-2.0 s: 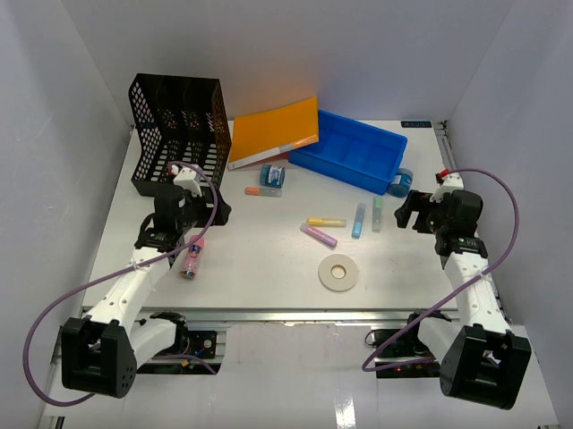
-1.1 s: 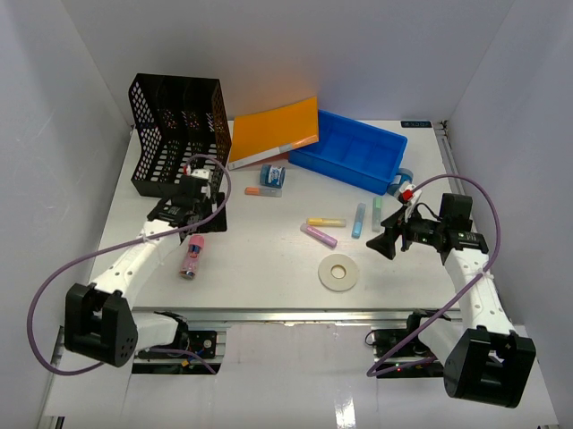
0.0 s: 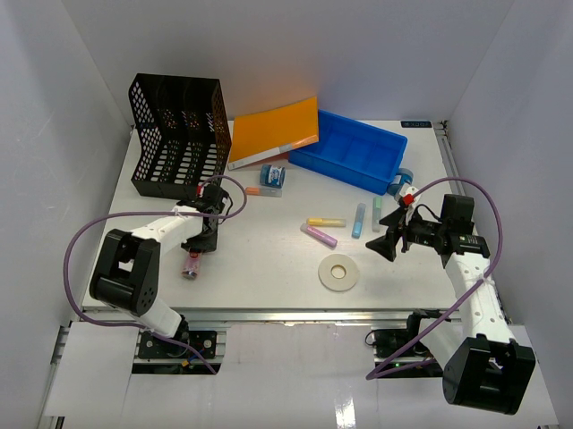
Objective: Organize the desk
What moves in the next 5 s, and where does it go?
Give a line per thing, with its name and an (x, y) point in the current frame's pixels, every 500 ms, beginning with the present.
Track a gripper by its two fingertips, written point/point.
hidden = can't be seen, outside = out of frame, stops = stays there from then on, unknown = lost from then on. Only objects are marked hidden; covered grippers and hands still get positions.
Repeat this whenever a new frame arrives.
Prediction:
pink-capped bottle: (193, 257) (232, 240) (307, 221) (331, 208) (334, 203) (347, 186) (377, 147) (388, 146) (388, 162) stops
robot's left gripper: (189, 249)/(204, 250) (232, 229)/(245, 227) (309, 213)/(316, 208) (330, 199)/(338, 195) (332, 196)/(339, 193) (315, 182)/(332, 176) (242, 186)/(268, 191) (221, 204)/(249, 212) (224, 205)/(252, 215) (240, 211)/(263, 221) (258, 235)/(278, 234)
robot's right gripper: (366, 243)/(378, 222) (363, 246)/(374, 225) (334, 230)/(350, 216) (328, 213)/(347, 207) (326, 214)/(337, 212) (337, 209)/(348, 205) (366, 157)/(381, 159) (378, 153)/(393, 157) (373, 152)/(399, 158) (350, 199)/(364, 181) (352, 245)/(363, 222)

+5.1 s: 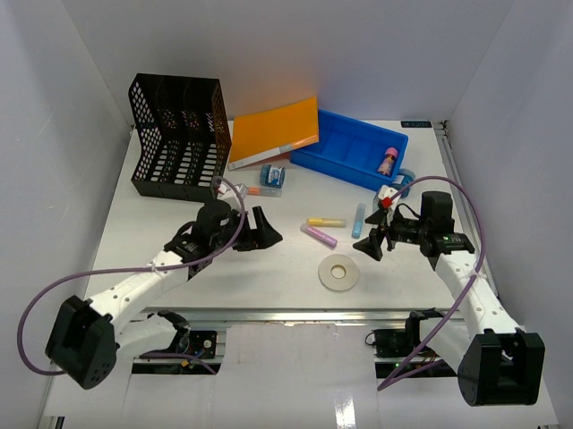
orange highlighter: (263, 191) hidden hidden hidden (263, 191) (263, 195) (265, 203) (285, 216) (326, 223) (334, 215) (341, 210)
robot's left gripper: (260, 238)/(281, 236) (265, 210)/(286, 216) (259, 191)/(273, 209) (259, 184)/(270, 202) (257, 184)/(266, 200) (260, 193)/(267, 203) (259, 207)/(263, 211) (282, 218)/(286, 221) (324, 225)/(328, 227) (333, 214)/(338, 216) (341, 212)/(345, 215)
robot's right gripper: (352, 244)/(364, 221) (354, 242)/(367, 219) (354, 242)/(366, 219) (354, 242)/(366, 219) (354, 242)/(366, 220) (354, 242)/(367, 219) (355, 241)/(368, 219) (351, 229)/(366, 214) (339, 193)/(355, 195) (336, 199)/(347, 203) (340, 197)/(343, 198)

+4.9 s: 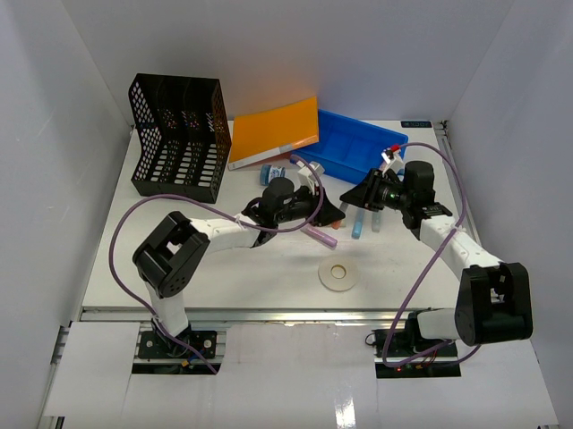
orange highlighter: (341, 210) (342, 209) (355, 156) (363, 144) (359, 149) (355, 153) stops
green highlighter: (377, 214) (377, 214) (377, 214) (377, 214) (377, 214) (377, 214) (377, 214) (378, 214) (379, 213) (369, 209) (362, 144)
robot's left gripper: (341, 213)/(345, 215) (335, 206)/(352, 214) (287, 197)/(309, 207) (257, 236)/(278, 235) (262, 246)/(281, 242) (265, 222)/(288, 227) (256, 214)/(281, 227) (251, 210)/(275, 224) stops
robot's right gripper: (339, 197)/(344, 198) (340, 196)/(344, 197) (352, 153)/(356, 153) (364, 128)/(369, 128) (358, 134)/(373, 134) (367, 150)/(388, 145) (370, 215)/(390, 211) (374, 221)/(393, 220) (379, 219)/(387, 219) (368, 217)/(374, 215) (361, 160)/(367, 159)

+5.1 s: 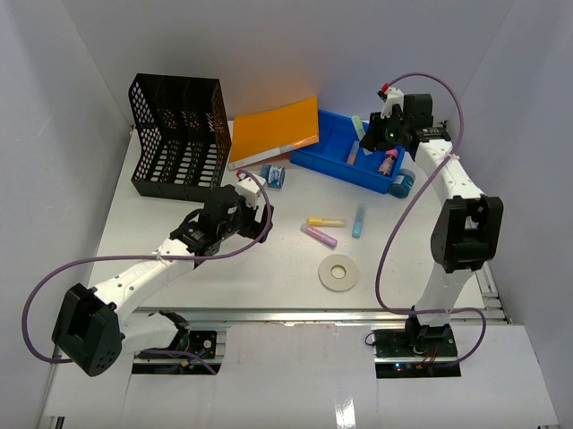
green highlighter: (362, 135) (361, 145) (362, 153) stops
purple highlighter: (319, 235) (319, 235) (319, 235) (319, 235) (319, 235) (314, 237) (308, 241) (333, 231) (359, 223) (364, 225) (366, 203)
robot's left gripper: (247, 210)/(272, 224) (247, 210)/(271, 224) (266, 217)/(288, 226) (303, 238)/(322, 228) (312, 242)/(329, 233) (307, 241)/(316, 237) (299, 245)/(306, 244) (339, 228)/(346, 229) (360, 221)/(366, 222) (364, 225)/(369, 226) (336, 203)/(357, 217)
robot's right gripper: (361, 145)/(367, 144) (358, 154)/(365, 155) (354, 153)/(372, 154) (357, 207)/(372, 194) (373, 210)/(387, 199) (375, 209)/(389, 198) (372, 211)/(384, 201) (361, 219)/(369, 216) (361, 208)/(368, 209) (360, 209)/(363, 209) (368, 175)/(371, 175)

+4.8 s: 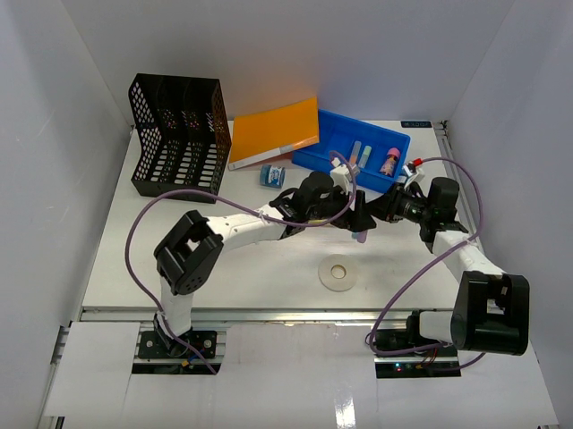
purple highlighter: (365, 223) (368, 164) (358, 139) (359, 149) (357, 153) (356, 153) (356, 153) (356, 153) hidden (356, 153) (356, 153)
blue highlighter: (358, 221) (358, 221) (358, 221) (358, 221) (358, 221) (358, 221) (359, 220) (364, 220) (359, 177) (366, 142) (367, 149)
robot's left gripper: (357, 217)/(375, 225) (286, 197)/(308, 215) (266, 210)/(289, 230) (265, 209)/(287, 228) (262, 205)/(285, 225) (260, 202)/(284, 222) (258, 203)/(282, 223) (258, 203)/(281, 222) (260, 206)/(284, 224) (267, 222)/(289, 239) (277, 224)/(295, 244)
robot's right gripper: (361, 205)/(364, 205) (377, 127)/(381, 128) (359, 122)/(363, 123) (354, 127)/(374, 128) (353, 143)/(374, 135) (354, 216)/(373, 211) (356, 217)/(369, 215) (358, 218)/(366, 217) (353, 202)/(358, 201) (365, 120)/(371, 120) (358, 142)/(375, 145)

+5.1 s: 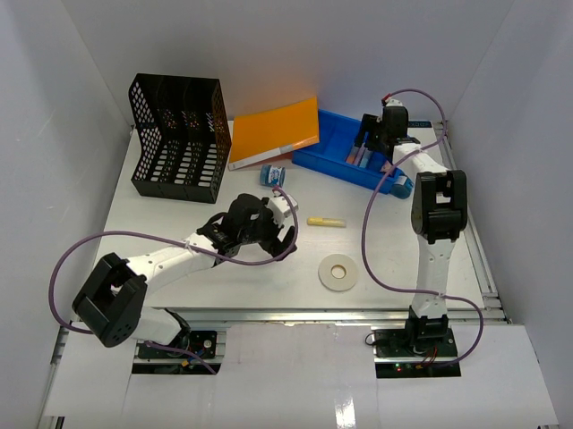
yellow highlighter: (327, 222) (327, 222) (327, 222) (327, 220) (321, 230) (318, 244) (315, 251) (310, 254) (309, 249) stops
robot's left gripper: (280, 227)/(297, 247) (308, 215)/(313, 241) (320, 205)/(321, 230) (327, 215)/(327, 222) (321, 225)/(322, 231) (320, 235)/(322, 241) (312, 253)/(314, 258) (308, 250)/(309, 255) (307, 246)/(308, 251) (307, 242)/(308, 247) (306, 239)/(308, 245)
robot's right gripper: (357, 140)/(376, 144) (352, 183)/(364, 163) (353, 232)/(358, 209) (356, 230)/(362, 207) (364, 226)/(371, 206) (345, 254)/(345, 224) (333, 248)/(325, 222) (332, 250)/(323, 226) (325, 252)/(317, 228) (314, 255)/(308, 238) (309, 246)/(307, 241)

